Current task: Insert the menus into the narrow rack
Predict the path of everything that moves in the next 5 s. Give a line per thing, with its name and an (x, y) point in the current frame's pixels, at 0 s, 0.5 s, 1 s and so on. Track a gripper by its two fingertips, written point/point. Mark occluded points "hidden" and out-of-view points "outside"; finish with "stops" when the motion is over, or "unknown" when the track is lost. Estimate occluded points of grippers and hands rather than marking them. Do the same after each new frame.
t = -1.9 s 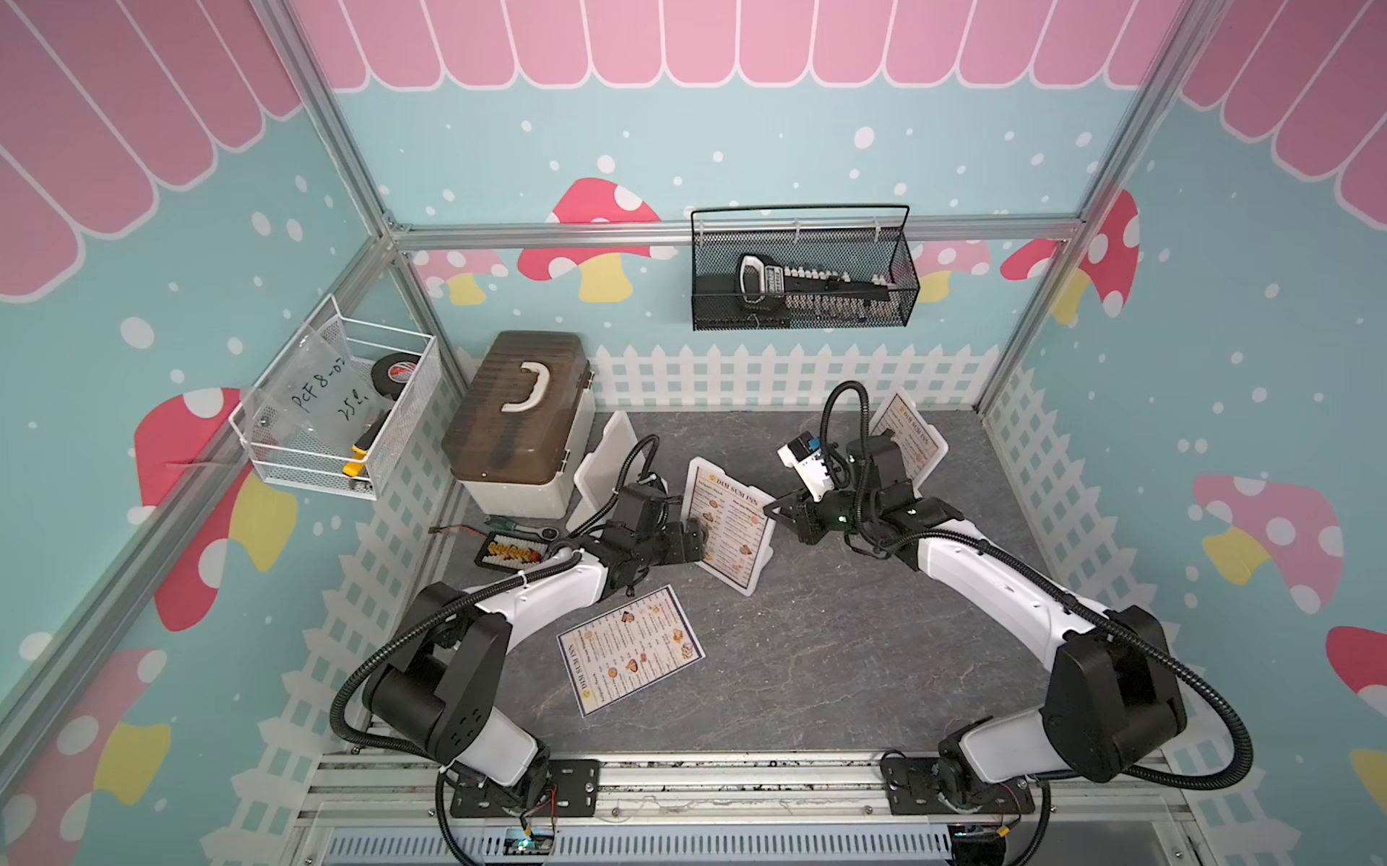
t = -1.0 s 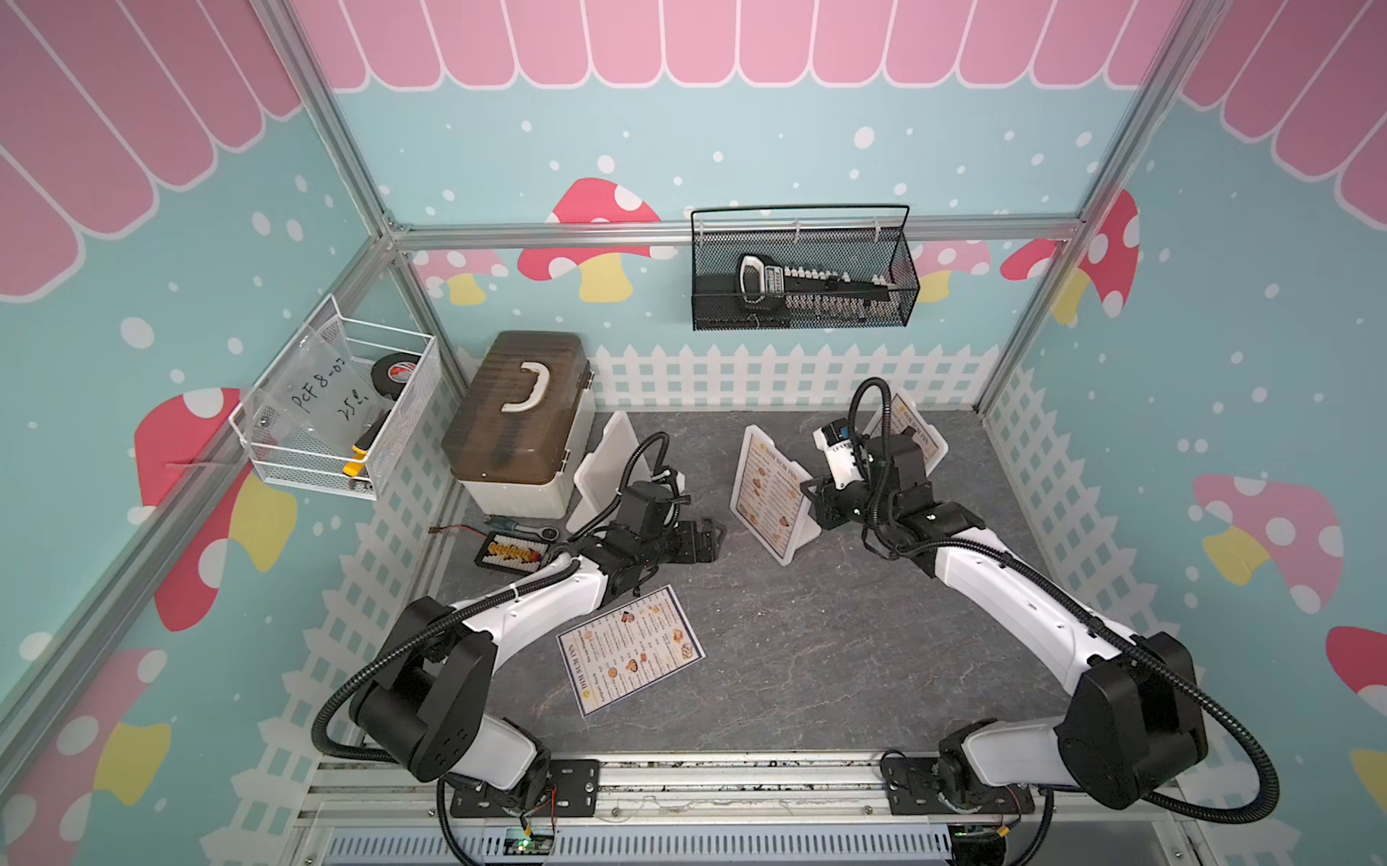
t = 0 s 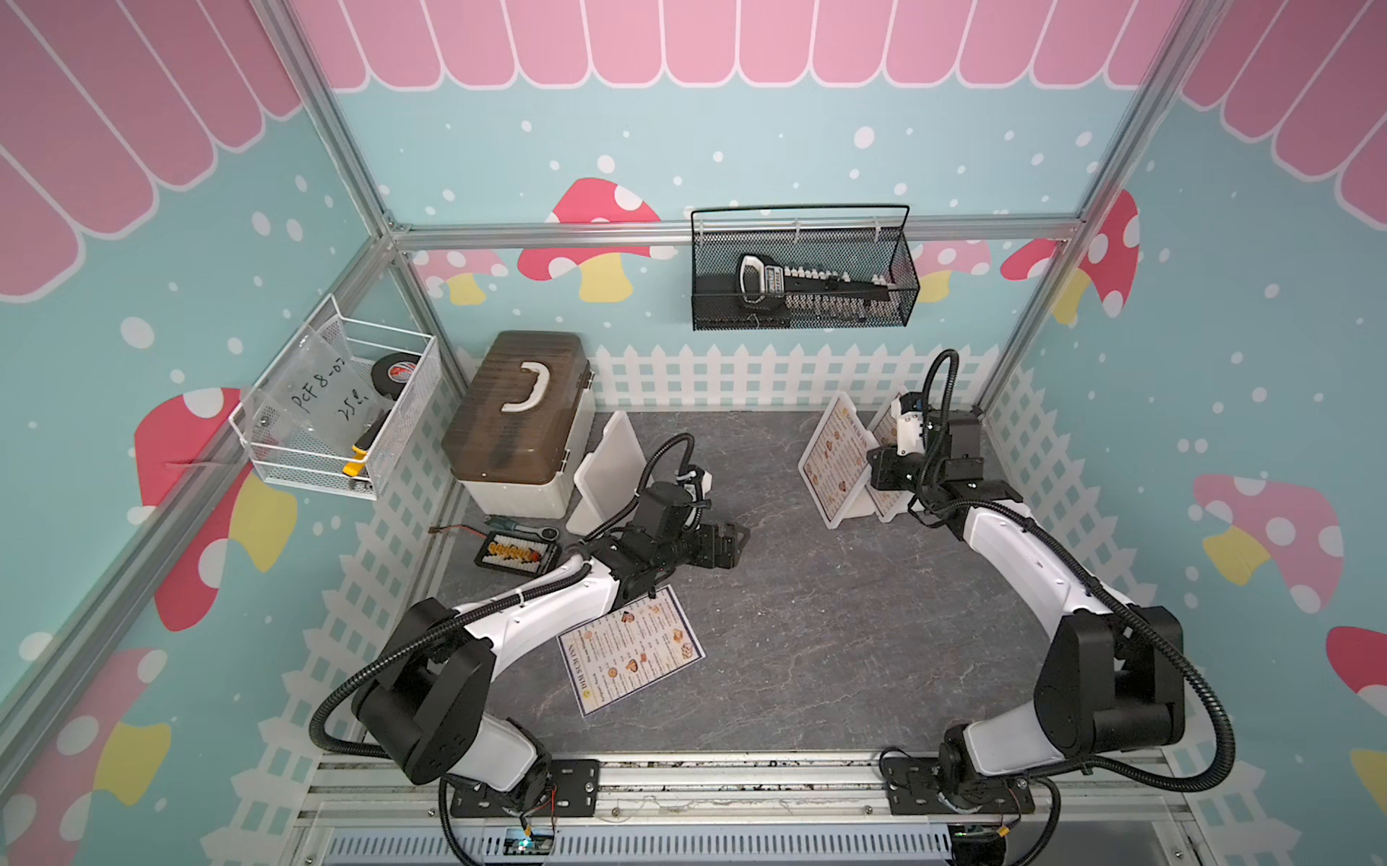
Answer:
plain white narrow menu rack: (613, 478) (613, 478) (613, 478) (613, 478) (613, 481) (615, 481) (615, 481) (640, 488) (712, 514) (752, 535) (751, 537)
robot's left gripper: (700, 527)/(747, 535) (641, 487)/(691, 488) (549, 472)/(593, 462) (572, 473)/(610, 466) (591, 470)/(615, 467) (593, 471)/(611, 469) (594, 480)/(606, 479) (621, 484)/(626, 484) (692, 500)/(696, 501) (731, 523)/(739, 528) (703, 516)/(725, 529)
robot's right gripper: (870, 454)/(875, 454) (867, 445)/(897, 445) (810, 462)/(836, 449) (778, 485)/(798, 469) (778, 491)/(798, 475) (777, 494)/(797, 478) (777, 496)/(796, 480) (780, 501)/(800, 486) (810, 490)/(835, 480) (823, 489)/(851, 482) (823, 490)/(851, 483)

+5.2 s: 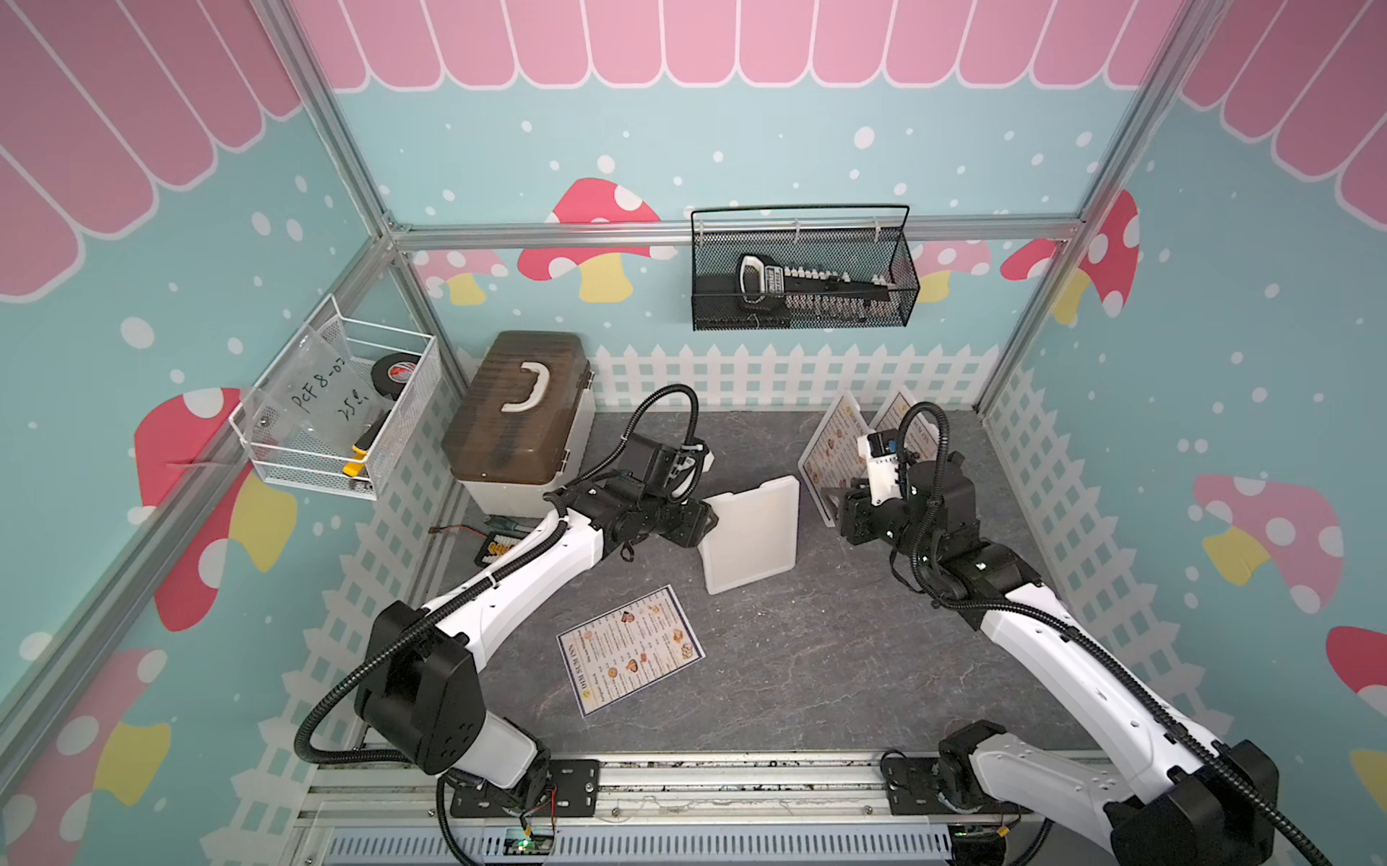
dim sum menu sheet: (631, 647) (631, 647) (631, 647) (631, 647) (631, 647) (631, 647) (634, 642) (641, 634) (646, 637) (672, 585) (725, 517)
robot's left gripper: (689, 509)/(713, 521) (674, 503)/(706, 515) (591, 563)/(648, 556) (548, 644)/(602, 614) (551, 680)/(595, 645) (564, 669)/(606, 635) (580, 654)/(623, 620) (604, 649)/(638, 620) (624, 641)/(641, 628) (665, 580)/(678, 574) (719, 505)/(733, 510)
robot's right gripper: (822, 491)/(850, 484) (803, 496)/(852, 485) (774, 544)/(816, 532) (695, 629)/(719, 612) (681, 634)/(702, 620) (679, 637)/(697, 624) (672, 637)/(690, 625) (666, 636)/(686, 624) (682, 635)/(712, 615) (759, 542)/(794, 532) (777, 499)/(802, 481)

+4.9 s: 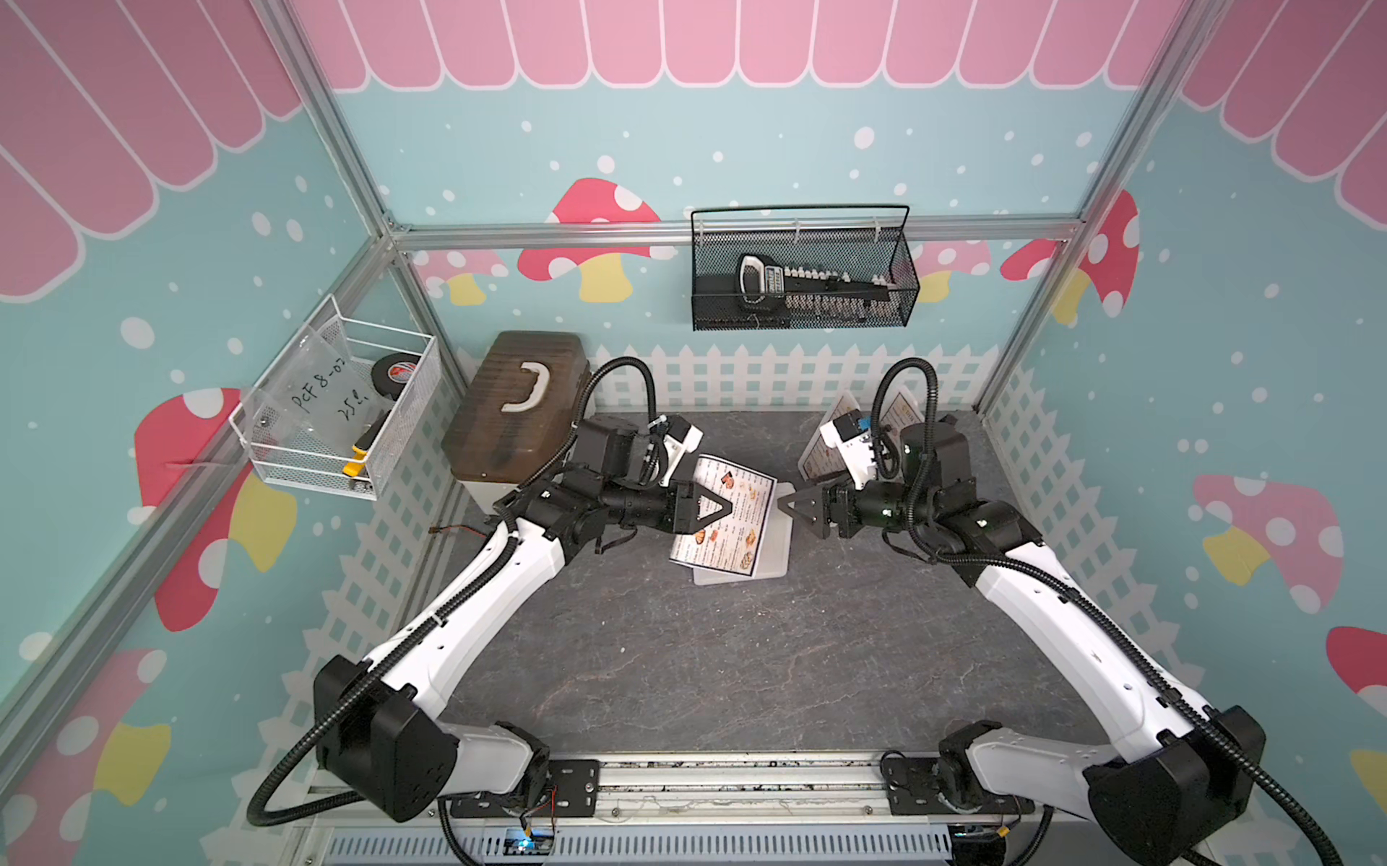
dim sum menu sheet: (724, 515) (729, 529) (733, 540) (736, 545) (741, 550) (746, 556) (742, 474) (741, 433) stops
robot's left gripper: (715, 506)/(730, 509) (725, 523)/(739, 532) (728, 525)/(741, 535) (732, 529)/(744, 540) (735, 533)/(747, 543) (732, 530)/(749, 546) (661, 461)/(692, 474) (703, 440)/(722, 462) (703, 418)/(711, 429) (708, 420)/(713, 425) (713, 424)/(713, 425)
robot's right gripper: (778, 502)/(805, 486) (767, 486)/(779, 460) (761, 500)/(762, 483) (758, 510)/(757, 497) (756, 512)/(754, 505) (756, 510)/(756, 509) (778, 473)/(778, 471) (782, 435)/(783, 433) stops

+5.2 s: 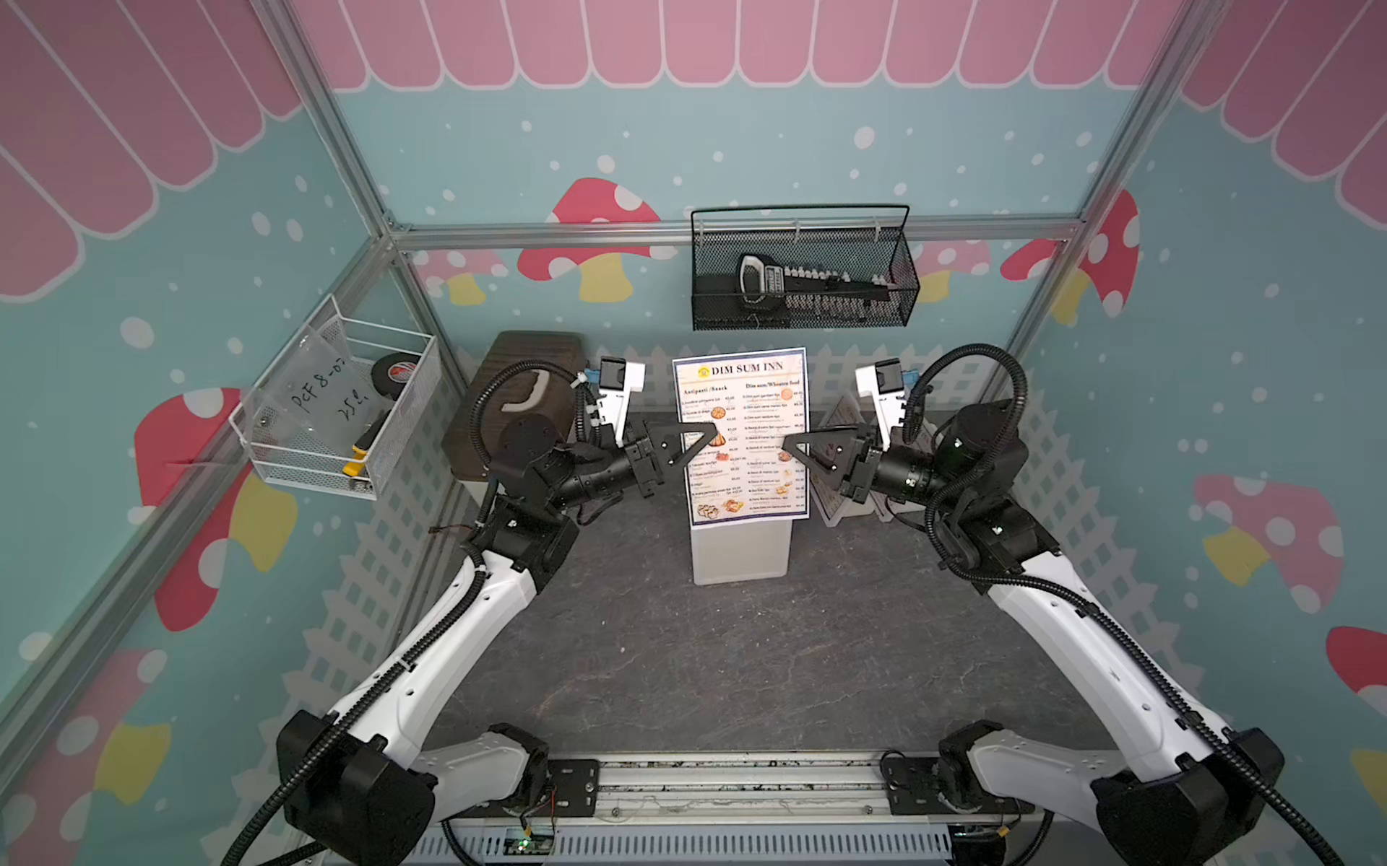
dim sum menu sheet: (743, 437) (743, 455) (749, 449) (750, 434) (752, 423) (756, 414) stops
robot's right gripper: (785, 441)/(788, 436) (782, 449)/(785, 445) (786, 444)/(787, 443) (786, 416)/(787, 415) (782, 410)/(784, 409) (785, 398)/(786, 397) stops

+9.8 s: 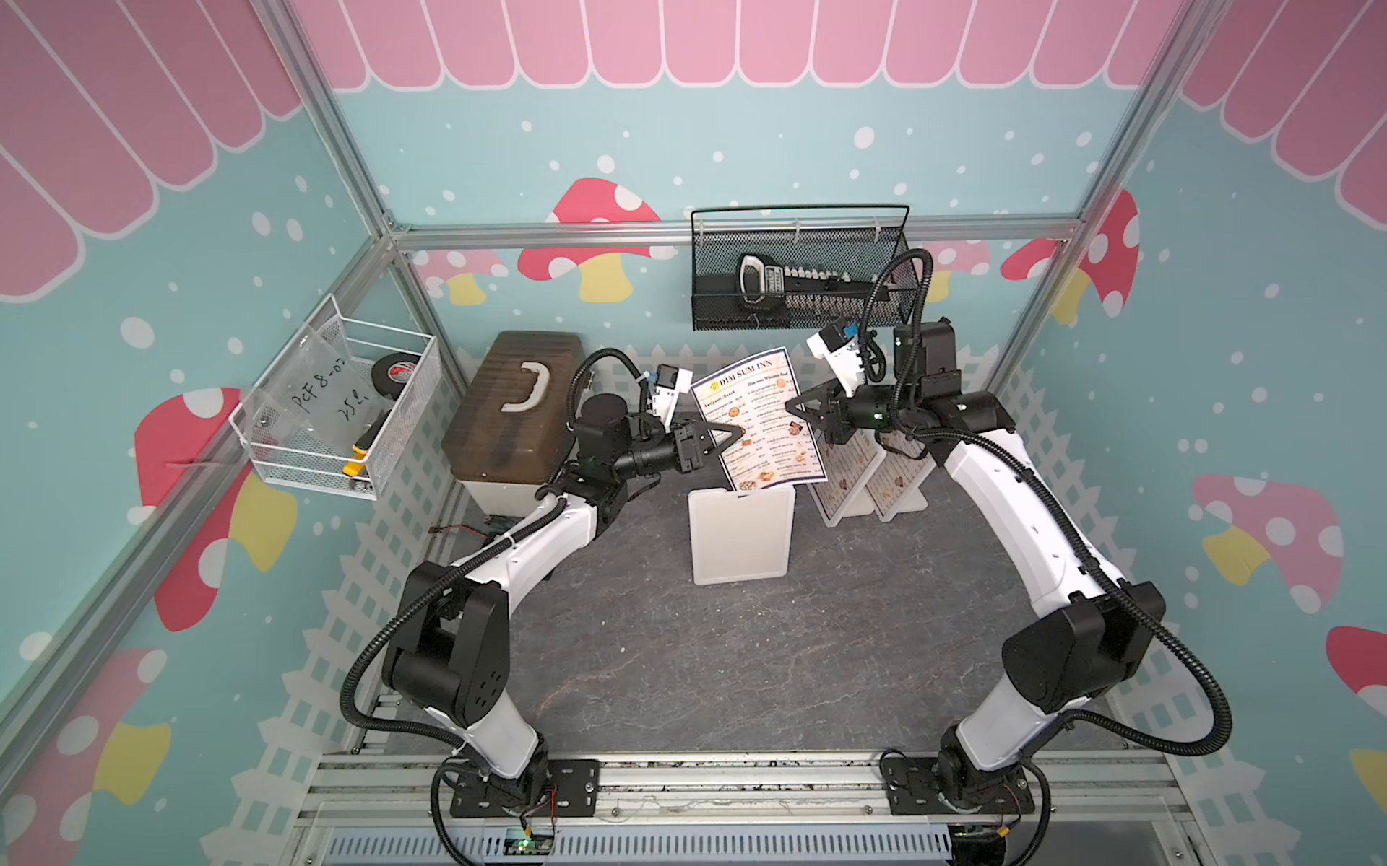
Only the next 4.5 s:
dim sum menu sheet: (759, 422) (752, 424) (743, 433) (736, 431) (729, 434) stops
robot's left gripper: (735, 432)/(740, 433) (731, 429)/(735, 430) (722, 433)/(727, 433) (715, 431)/(719, 431) (709, 427)/(713, 427) (703, 426)/(707, 427) stops
robot's right gripper: (787, 406)/(788, 405) (780, 410)/(781, 409) (770, 416)/(771, 415) (762, 413)/(762, 412) (755, 417)/(755, 417) (753, 421)/(753, 421) stops

